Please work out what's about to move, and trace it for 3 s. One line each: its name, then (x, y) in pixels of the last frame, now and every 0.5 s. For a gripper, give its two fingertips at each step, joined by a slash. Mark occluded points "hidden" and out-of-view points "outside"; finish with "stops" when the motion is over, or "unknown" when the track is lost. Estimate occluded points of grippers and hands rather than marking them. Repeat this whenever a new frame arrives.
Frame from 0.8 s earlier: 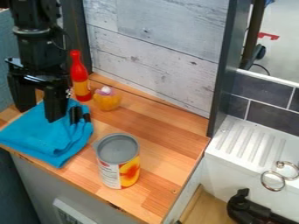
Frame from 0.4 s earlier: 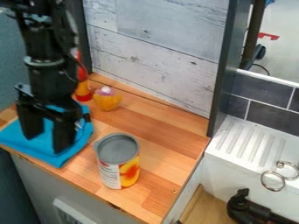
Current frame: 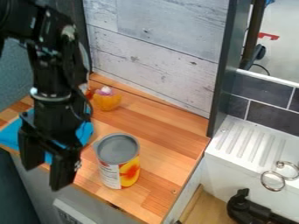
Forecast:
peach can: (118, 161) (128, 154) (137, 147) (147, 139) (154, 128) (160, 116) (161, 114)
black robot gripper: (33, 167)/(60, 188) (60, 162)/(88, 180) (88, 157)/(116, 172) (116, 152)/(143, 164) (124, 140)/(152, 150) (128, 127)/(155, 134) (94, 98)/(123, 105)

